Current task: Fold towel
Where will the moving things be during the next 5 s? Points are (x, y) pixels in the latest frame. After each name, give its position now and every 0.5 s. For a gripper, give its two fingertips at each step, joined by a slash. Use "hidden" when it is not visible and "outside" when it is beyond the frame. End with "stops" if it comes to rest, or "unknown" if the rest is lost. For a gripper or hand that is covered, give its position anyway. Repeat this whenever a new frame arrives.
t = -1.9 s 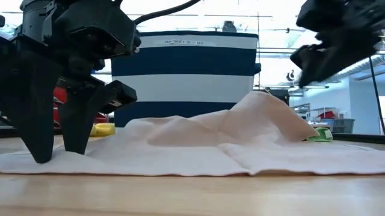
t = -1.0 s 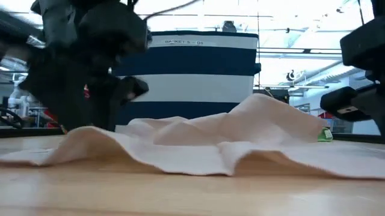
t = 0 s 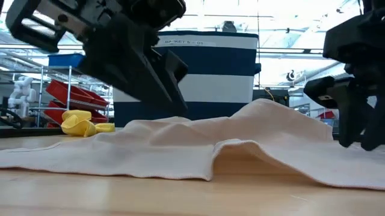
robot's left gripper: (189, 104)/(174, 98) (182, 157)/(167, 158) (153, 176)/(136, 179) (172, 126)/(156, 124) (196, 102)/(181, 98) (214, 80)/(202, 74) (238, 87)/(227, 81) (280, 90)/(271, 82) (297, 90)/(291, 82) (297, 90)/(292, 80) (300, 84)/(295, 73)
robot's right gripper: (363, 147)/(345, 145) (363, 150)/(347, 148) outside/(373, 159) outside (373, 157)/(356, 154) (359, 162)/(343, 160) (344, 153)/(330, 150) (374, 125)/(349, 127) outside outside outside

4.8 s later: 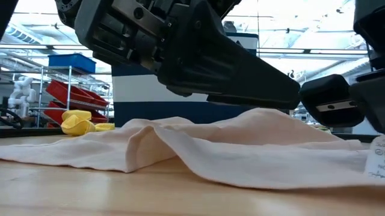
pale pink towel: (214, 149) (210, 145) (209, 140) (224, 130) (226, 131) (223, 134) (214, 124) (201, 113) (187, 116) (177, 110) (168, 102)
robot's left gripper: (297, 88)/(292, 78) (306, 73)/(304, 60) (301, 83)/(304, 76) (307, 66)/(323, 39) (294, 87)/(304, 77) (300, 78)/(301, 78) (281, 80)/(281, 80) (186, 85)/(186, 85) (147, 74)/(147, 74) (112, 54)/(112, 54) (65, 30)/(65, 30)
robot's right gripper: outside (346, 150)/(345, 150) (344, 104)/(344, 104) (300, 73)/(300, 73) (283, 75)/(283, 75) (305, 80)/(301, 81) (372, 117)/(337, 108) outside outside outside/(380, 149) outside/(378, 170)

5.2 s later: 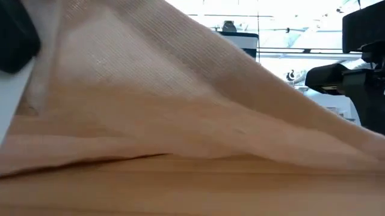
pale pink towel: (165, 99) (167, 93) (173, 81) (172, 78) (152, 82) (129, 85) (96, 126) (98, 135) (109, 145) stops
robot's left gripper: (54, 26)/(54, 26) outside outside outside outside outside (43, 39)/(43, 39) (42, 61)/(31, 58) (61, 59)/(47, 51) (121, 105)/(112, 110) (149, 138)/(145, 148)
robot's right gripper: outside/(379, 173) (384, 163)/(384, 163) (359, 1)/(359, 1) outside (274, 11)/(274, 11) (232, 26)/(232, 26) (249, 55)/(237, 52) (274, 109)/(262, 110) (277, 123)/(264, 125) (286, 129)/(272, 132) (277, 129)/(264, 132)

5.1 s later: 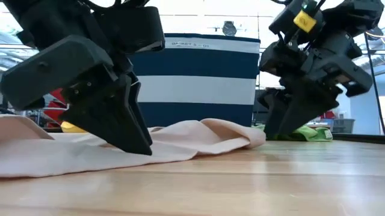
pale pink towel: (111, 147) (111, 147) (111, 147) (108, 147) (108, 147) (117, 146) (128, 144) (132, 144) (132, 143) (134, 147) (137, 152)
robot's left gripper: (151, 139)/(149, 149) (151, 144)/(147, 154) (149, 146)/(145, 157) (148, 148)/(143, 158) (136, 157)/(127, 166) (135, 159)/(124, 168) (126, 163)/(111, 174) (126, 164)/(110, 174) (125, 148)/(113, 156) (112, 152)/(93, 159) (93, 157)/(63, 159)
robot's right gripper: (279, 135)/(265, 137) (270, 143)/(260, 143) (263, 134)/(255, 135) (251, 132)/(249, 132) (262, 122)/(261, 122) (281, 121)/(281, 121) (284, 124)/(284, 123) (310, 115)/(294, 115) (314, 114)/(298, 114) (283, 123)/(272, 121) (293, 141)/(283, 139)

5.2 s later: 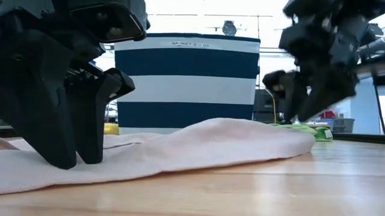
pale pink towel: (138, 154) (138, 154) (140, 155) (152, 155) (162, 154) (166, 155) (169, 154) (173, 153) (185, 150) (205, 147) (211, 147)
robot's left gripper: (92, 154)/(62, 156) (137, 126)/(124, 128) (162, 134)/(155, 137) (181, 131)/(177, 135) (178, 129)/(175, 132) (125, 128)/(115, 132) (121, 134)/(112, 137) (157, 130)/(151, 132) (176, 143)/(172, 146) (183, 141)/(178, 145) (180, 97)/(176, 100)
robot's right gripper: (296, 119)/(285, 119) (255, 120)/(247, 118) (262, 152)/(253, 151) (294, 144)/(286, 144) (312, 151)/(303, 150) (320, 147)/(311, 146) (269, 102)/(260, 104) (253, 118)/(243, 119) (269, 152)/(259, 152) (294, 155)/(284, 156) (298, 154)/(288, 154)

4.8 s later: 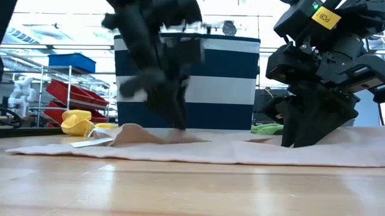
robot's left gripper: (187, 119)/(183, 123) (153, 107)/(147, 110) (130, 109)/(126, 116) (134, 116)/(131, 122) (133, 122)/(130, 127) (131, 125)/(130, 127) (122, 120)/(122, 120) (127, 115)/(126, 117) (124, 121)/(123, 123) (136, 120)/(134, 122) (130, 123)/(127, 125)
robot's right gripper: (298, 153)/(288, 154) (296, 154)/(286, 154) (295, 153)/(285, 154) (294, 153)/(284, 153) (294, 152)/(284, 153) (294, 152)/(284, 153) (294, 152)/(284, 153) (294, 153)/(284, 153) (294, 126)/(285, 126) (324, 112)/(314, 114) (341, 124)/(331, 123)

